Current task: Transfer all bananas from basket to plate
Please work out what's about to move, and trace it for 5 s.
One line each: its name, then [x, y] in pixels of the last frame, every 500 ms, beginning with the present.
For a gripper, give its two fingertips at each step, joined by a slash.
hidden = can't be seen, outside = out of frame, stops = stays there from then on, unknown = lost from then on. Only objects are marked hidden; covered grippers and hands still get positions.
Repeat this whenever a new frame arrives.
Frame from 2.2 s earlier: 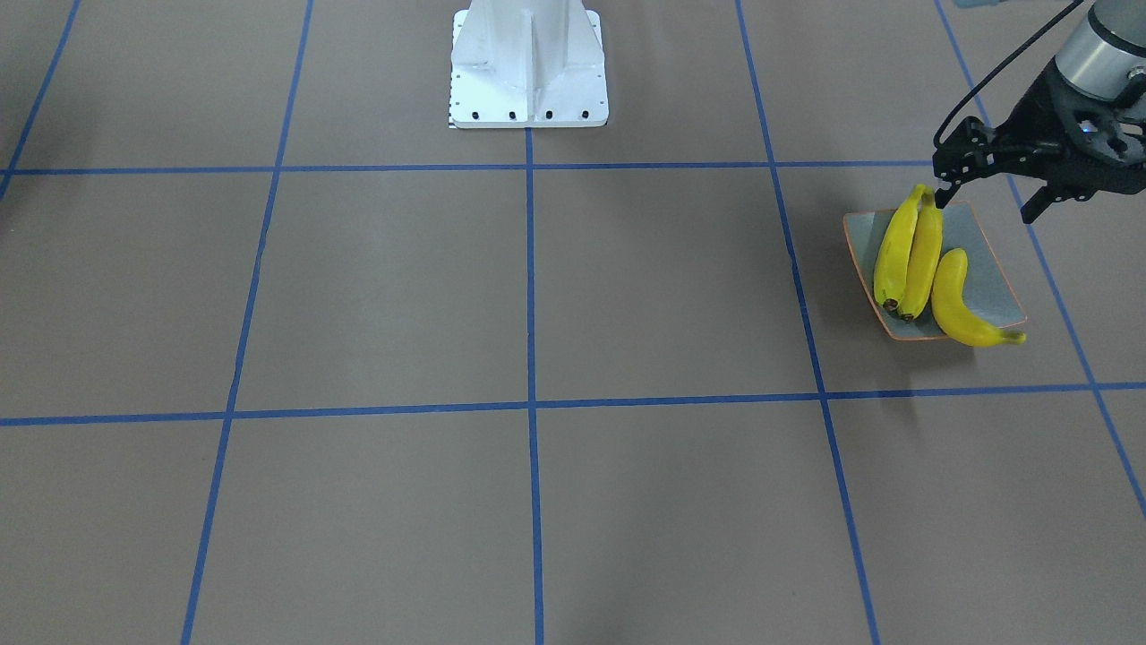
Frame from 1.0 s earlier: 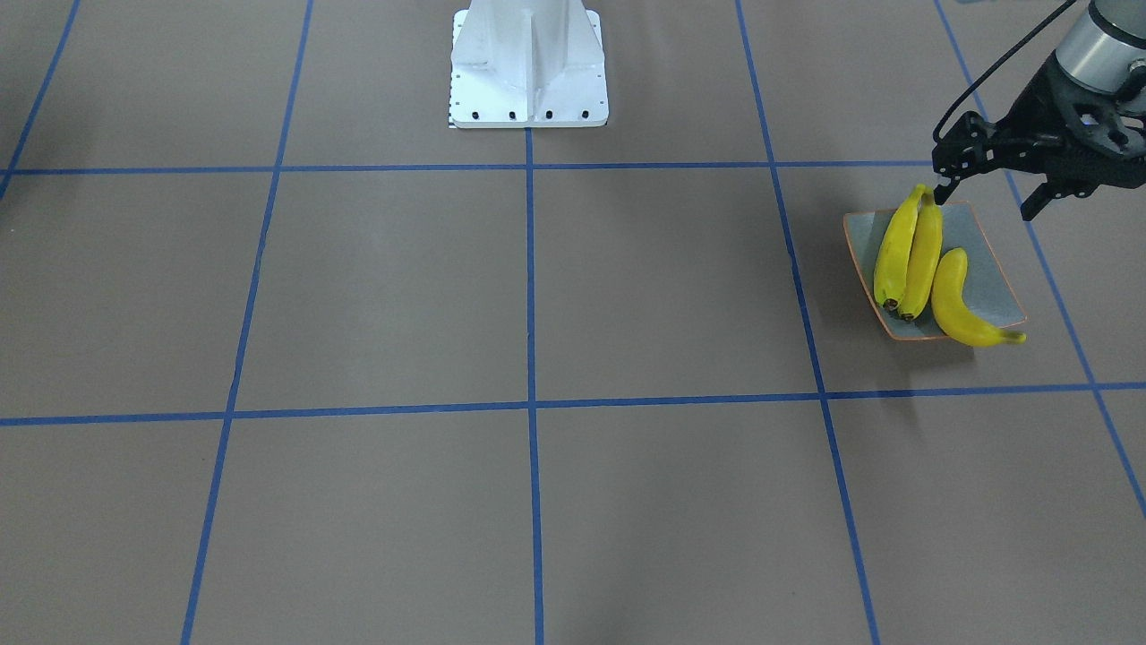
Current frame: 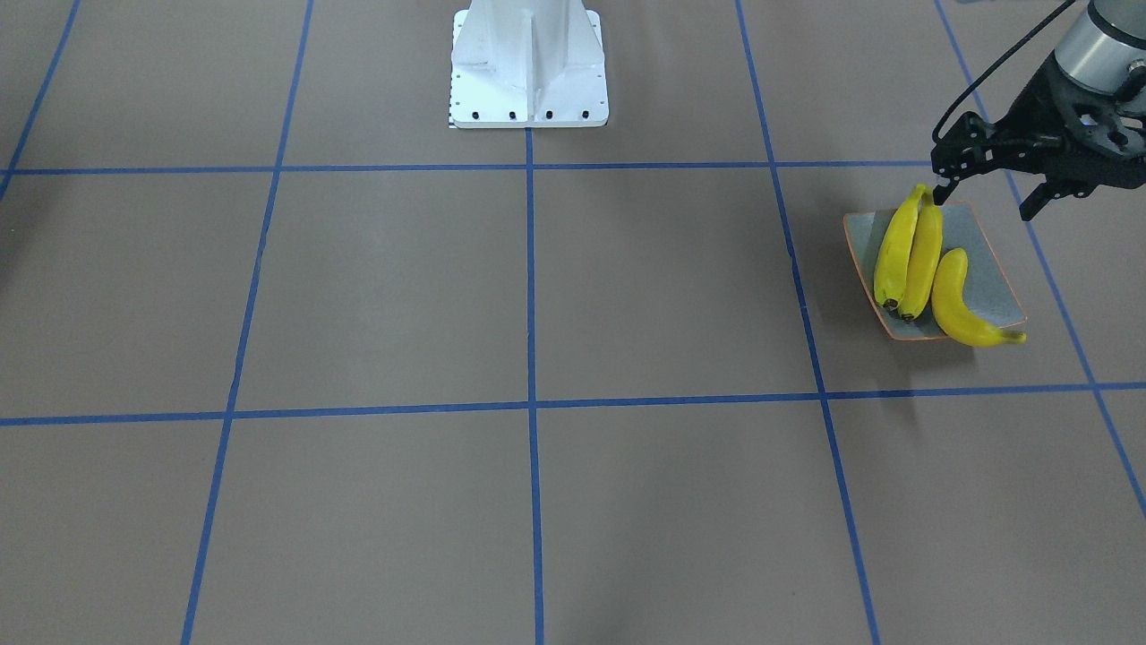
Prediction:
yellow banana: hidden hidden hidden hidden [165, 292] [277, 252] [370, 216] [407, 191] [437, 174] [451, 168] [465, 163]
robot's left gripper: [1020, 216]/[939, 201] [1000, 224]/[920, 214] [876, 228]/[800, 222] [730, 232]/[663, 224] [649, 249]/[585, 244] [606, 251]/[545, 245] [568, 239]/[505, 228] [553, 234]/[488, 221] [534, 215]/[471, 201] [527, 202]/[466, 186] [517, 180]/[460, 161]
robot's right gripper: outside outside outside outside [219, 237]/[186, 248] [343, 190]/[313, 205] [398, 157]/[367, 174] [437, 127]/[405, 145] [458, 101]/[427, 124] [473, 97]/[444, 125] [493, 102]/[465, 128]

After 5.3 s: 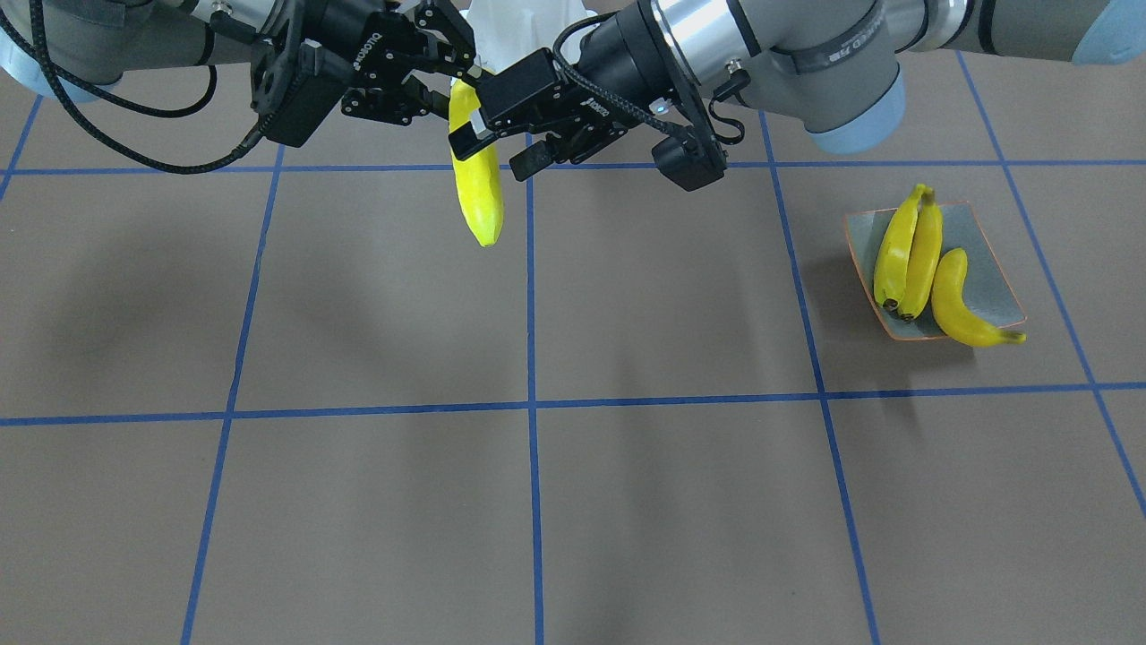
yellow banana: [475, 159] [492, 150] [502, 142] [501, 139] [499, 136] [497, 133] [496, 130] [497, 128] [535, 137] [636, 168] [814, 214]
robot's left gripper: [513, 172]/[458, 150] [511, 174]/[457, 152] [507, 172]/[457, 151] [525, 161]/[481, 142] [521, 155]/[476, 134] [512, 153]/[470, 134] [500, 147]/[462, 128] [492, 147]/[467, 135] [508, 155]/[484, 144] [650, 201]/[632, 194] [807, 236]/[792, 231]
robot's right gripper: [500, 94]/[473, 120] [518, 77]/[492, 106] [530, 70]/[505, 100] [525, 67]/[501, 98] [524, 67]/[500, 97] [526, 63]/[502, 93] [527, 61]/[503, 92] [529, 51]/[496, 96] [514, 45]/[466, 110] [441, 96]/[397, 151] [321, 168]/[280, 210]

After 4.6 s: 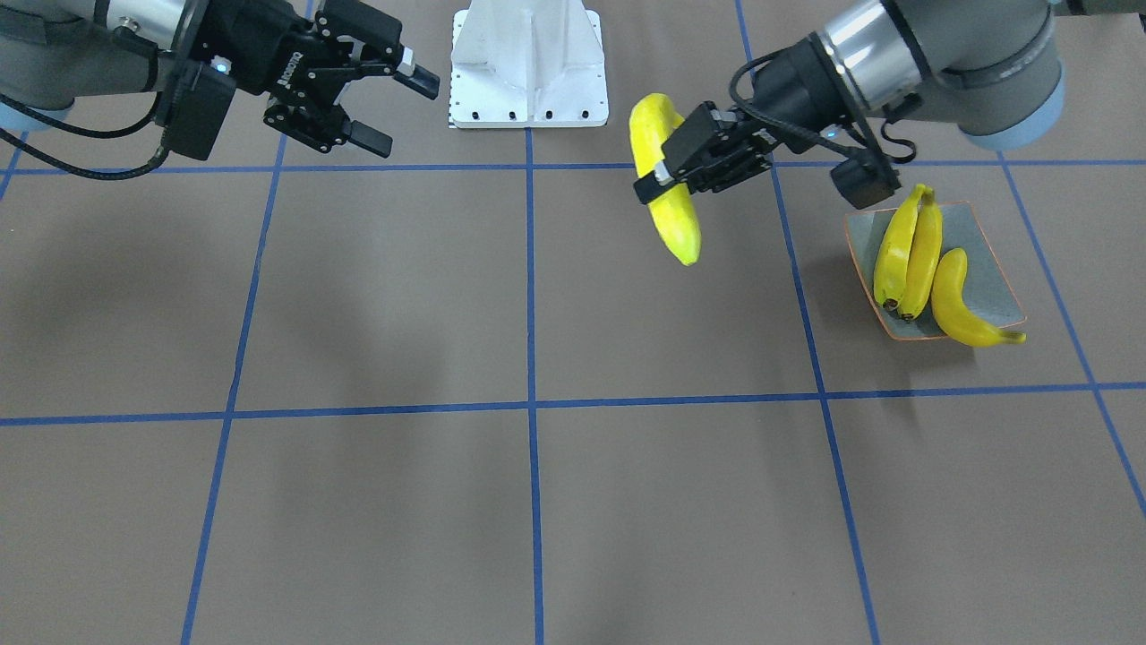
yellow banana: [664, 177] [855, 223] [966, 247] [1014, 253] [1007, 244] [1001, 247] [997, 257] stops
robot's left gripper: [699, 211]/[683, 205] [847, 245]/[832, 239] [971, 283]/[950, 283] [1047, 265]/[1019, 271] [1037, 258]/[1012, 269] [1014, 268]/[990, 280] [1005, 278]/[981, 289] [1006, 282]/[981, 293] [1010, 281]/[978, 294] [1013, 276]/[969, 293] [1009, 246]/[955, 264]
robot's right gripper: [413, 114]/[370, 165] [276, 196]/[235, 233] [137, 263]/[91, 292] [93, 279]/[45, 303] [89, 284]/[41, 306] [90, 284]/[41, 307] [89, 284]/[41, 306] [87, 283]/[39, 305] [85, 282]/[37, 305] [78, 280]/[30, 303] [70, 281]/[22, 302]

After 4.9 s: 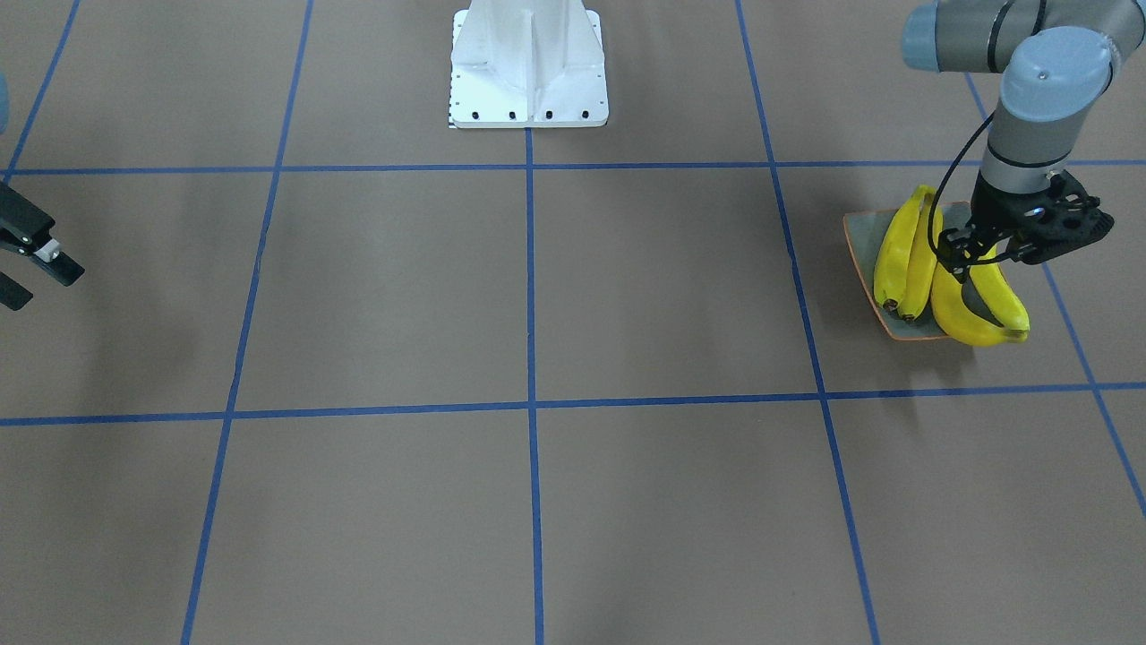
robot's left gripper: [1010, 252]/[958, 271] [1020, 229]/[957, 240] [1129, 230]/[1045, 227] outside outside outside outside outside outside stops
robot's right gripper: [74, 281]/[27, 303] [8, 282]/outside outside outside outside outside outside outside stops

